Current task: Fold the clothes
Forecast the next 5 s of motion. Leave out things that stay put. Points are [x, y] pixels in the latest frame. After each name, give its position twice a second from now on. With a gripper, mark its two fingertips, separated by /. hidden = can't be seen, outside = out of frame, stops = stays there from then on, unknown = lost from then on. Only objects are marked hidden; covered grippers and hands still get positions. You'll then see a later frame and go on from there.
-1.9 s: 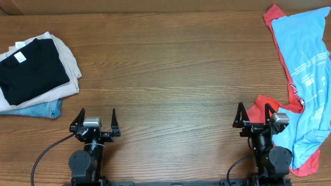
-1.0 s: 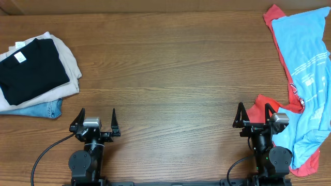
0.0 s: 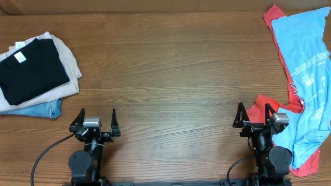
light blue t-shirt: [306, 83] [306, 83] [306, 83] [306, 83] [306, 83] [306, 83] [306, 83] [306, 83] [306, 81] [308, 71] [293, 65]
robot's left gripper: [85, 109]/[113, 109] [86, 109]/[114, 109] [87, 111]/[114, 110] [79, 104]/[109, 103] [79, 96]/[109, 94] [78, 94]/[109, 93] [78, 91]/[108, 90] stops
robot's right gripper: [240, 104]/[265, 104] [240, 104]/[265, 104] [240, 104]/[264, 106] [250, 92]/[277, 98] [250, 82]/[276, 93] [302, 103]/[317, 128] [300, 108]/[311, 126] [299, 114]/[307, 125] [301, 116]/[305, 122] [306, 116]/[306, 116] [301, 57]/[301, 57]

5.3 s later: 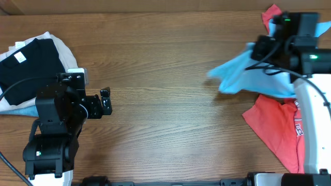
light blue t-shirt: [271, 66] [243, 62] [226, 65] [219, 69] [218, 70] [218, 70] [220, 63] [220, 57] [215, 59] [212, 61] [205, 74]
red t-shirt: [290, 102] [274, 103] [265, 103] [264, 103] [264, 103] [264, 103] [264, 103] [264, 103] [262, 105] [261, 106] [282, 100]
robot's left gripper: [77, 91]/[108, 89] [77, 91]/[108, 89] [77, 90]/[108, 88] [97, 84]/[125, 85] [143, 99]/[166, 99] [161, 96]/[175, 96] [163, 82]/[163, 82] [138, 49]/[138, 49] [121, 54]/[121, 54] [118, 55]/[119, 55] [107, 56]/[107, 56]
robot's right gripper: [252, 47]/[252, 47] [201, 51]/[201, 51] [173, 48]/[182, 44] [195, 47]/[222, 44] [245, 55]/[274, 63] [249, 57]/[278, 66] [253, 67]/[272, 73] [258, 81]/[279, 90] [257, 93]/[280, 103] [262, 97]/[263, 98] [326, 85]/[328, 86]

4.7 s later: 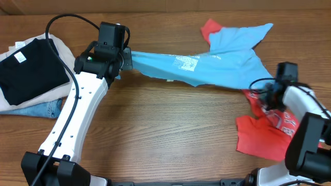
light blue t-shirt: [211, 61] [202, 82] [202, 82] [201, 82] [199, 83] [200, 84] [206, 86] [207, 86] [207, 86] [202, 85] [189, 83]
red t-shirt: [262, 106] [295, 96] [295, 97] [295, 100] [296, 101] [299, 102] [306, 101] [306, 101] [306, 101] [304, 101] [300, 100]
robot's left gripper: [116, 57]/[117, 57] [106, 56]/[106, 56] [104, 56]/[104, 56] [103, 57]/[104, 56] [103, 57]/[105, 57] [103, 58]/[105, 57] [103, 61]/[108, 60] [110, 83]/[124, 80] [120, 90]/[133, 87] [124, 89]/[124, 89] [96, 60]/[96, 60]
robot's right gripper: [272, 101]/[273, 102] outside [316, 73]/[328, 86] [263, 77]/[278, 86] [268, 86]/[270, 87] [300, 82]/[301, 83] [313, 77]/[321, 85] [302, 61]/[314, 72] [296, 58]/[309, 68] [294, 58]/[307, 68] [268, 48]/[282, 55]

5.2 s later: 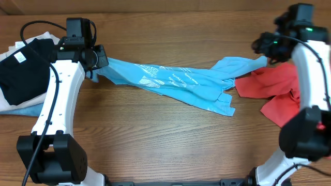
light blue t-shirt: [184, 83] [184, 83] [184, 83] [181, 78] [160, 59] [143, 63] [150, 63] [160, 61] stops
robot's left gripper: [97, 61]/[97, 61] [97, 63]/[97, 63] [97, 63]/[97, 63] [95, 60]/[95, 60] [57, 34]/[57, 34] [21, 39]/[22, 39] [42, 7]/[46, 6] [77, 60]/[100, 48] [113, 85]/[138, 81] [128, 112]/[152, 112] [129, 115]/[152, 114]
robot's right gripper: [251, 49]/[265, 54] [224, 57]/[237, 59] [215, 65]/[227, 66] [225, 61]/[225, 61] [265, 20]/[265, 20] [284, 25]/[284, 25] [261, 10]/[268, 11] [256, 41]/[282, 49] [266, 67]/[280, 73] [257, 87]/[269, 92] [264, 91]/[264, 91]

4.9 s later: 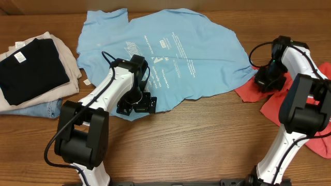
red t-shirt: [298, 101] [303, 101] [307, 101] stops
robot's left gripper: [129, 115]/[152, 115] [127, 116]/[151, 116] [127, 116]/[149, 115] [124, 124]/[144, 123] [127, 122]/[145, 119] [131, 118]/[133, 117] [124, 112]/[124, 112] [111, 105]/[112, 105] [111, 105]/[111, 105] [111, 105]/[111, 105] [110, 107]/[111, 107]
robot's right gripper: [261, 91]/[261, 91] [305, 78]/[309, 82] [279, 68]/[287, 73] [274, 67]/[282, 72] [274, 68]/[282, 73] [274, 68]/[282, 73] [273, 70]/[282, 75] [259, 83]/[267, 87] [238, 90]/[246, 93] [236, 93]/[246, 96] [242, 95]/[243, 95]

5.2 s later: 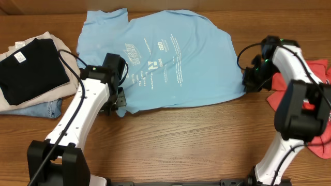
light blue t-shirt: [158, 62] [160, 59] [160, 60] [159, 59] [159, 59] [159, 59] [159, 59] [159, 59] [159, 58] [156, 56] [153, 58]
robot's left gripper: [109, 108]/[109, 108] [101, 101]/[101, 101] [111, 75]/[125, 76] [118, 92]/[133, 90] [126, 85]/[139, 84] [126, 83]/[137, 83] [126, 82]/[135, 81] [130, 85]/[131, 85] [122, 79]/[122, 79] [44, 55]/[44, 55] [32, 52]/[32, 52]
robot's right gripper: [245, 91]/[245, 91] [265, 63]/[266, 63] [265, 64]/[265, 64] [265, 64]/[265, 64] [265, 64]/[265, 65] [265, 64]/[266, 65] [265, 64]/[266, 65] [265, 65]/[266, 65] [265, 65]/[266, 65] [272, 58]/[273, 58] [302, 52]/[303, 52]

